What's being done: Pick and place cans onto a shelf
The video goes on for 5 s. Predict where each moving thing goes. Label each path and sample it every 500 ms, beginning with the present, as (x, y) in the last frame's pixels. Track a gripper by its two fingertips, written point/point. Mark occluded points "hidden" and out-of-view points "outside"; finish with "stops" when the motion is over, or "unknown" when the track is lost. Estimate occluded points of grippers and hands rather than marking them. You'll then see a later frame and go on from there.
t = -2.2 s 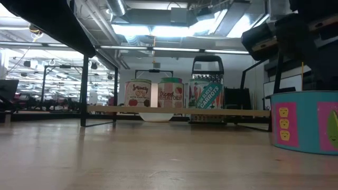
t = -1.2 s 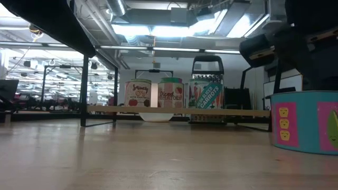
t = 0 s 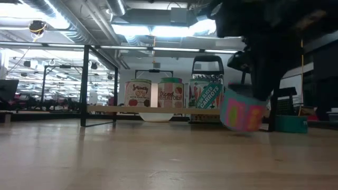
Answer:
teal and pink corn can: (243, 109) (226, 112) (216, 115) (211, 116) (206, 117) (202, 117) (214, 117) (279, 115) (279, 119) stops
robot's right gripper: (261, 100)/(260, 100) (262, 96)/(262, 96) (265, 95)/(261, 97) (244, 93)/(235, 96) (209, 89)/(206, 89) (209, 107)/(205, 106) (207, 109)/(206, 109) (302, 94)/(301, 95) (309, 99)/(300, 101) (314, 95)/(299, 99) (294, 62)/(282, 69)

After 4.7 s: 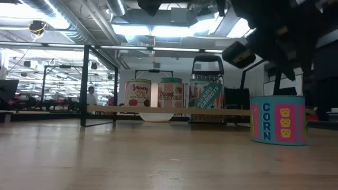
teal and pink corn can: (278, 120) (278, 120) (278, 120) (278, 120) (278, 120) (273, 120) (266, 113) (260, 73) (242, 53) (232, 70) (232, 93)
robot's right gripper: (312, 76)/(297, 81) (302, 59)/(290, 68) (270, 74)/(261, 82) (275, 74)/(265, 80) (280, 87)/(269, 91) (281, 99)/(271, 101) (272, 100)/(272, 100) (291, 51)/(291, 51) (252, 33)/(252, 33) (240, 55)/(240, 55) (236, 83)/(236, 83)

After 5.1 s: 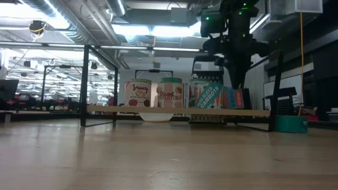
robot's right gripper: (236, 87)/(236, 87) (235, 89)/(234, 89) (235, 89)/(233, 89) (235, 89)/(233, 89) (234, 89)/(232, 89) (233, 89)/(230, 89) (234, 88)/(228, 89) (240, 46)/(233, 51) (303, 17)/(288, 27) outside outside/(325, 104)

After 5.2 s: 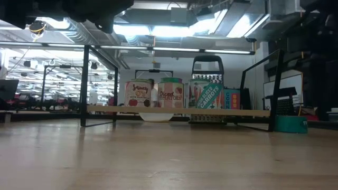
short teal tuna can: (291, 124) (291, 124) (292, 124) (293, 124) (300, 119) (316, 93) (267, 66) (244, 78) (240, 96) (239, 101) (239, 102)
robot's right gripper: (332, 105)/(316, 103) (322, 117)/(308, 113) (313, 124)/(300, 118) (311, 126)/(304, 122) (314, 124)/(312, 123) outside (275, 39)/(273, 40) (247, 72)/(247, 73) (244, 91)/(244, 91) (243, 97)/(243, 97) (244, 97)/(242, 96)

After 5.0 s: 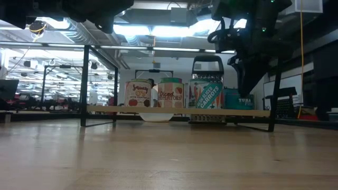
robot's left gripper: outside outside outside outside outside outside outside (86, 28)/(83, 26) (89, 43)/(87, 41) (89, 49)/(86, 48) (89, 49)/(86, 47)
robot's right gripper: (244, 97)/(242, 96) (243, 85)/(241, 85) (252, 27)/(250, 30) outside outside outside outside outside outside (264, 4)/(261, 8) (277, 7)/(274, 11)

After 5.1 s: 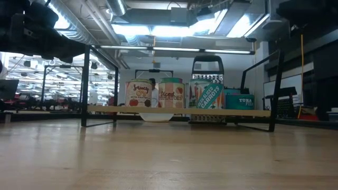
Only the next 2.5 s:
robot's right gripper: (281, 5)/(277, 9) (272, 25)/(269, 29) (270, 43)/(267, 45) stops

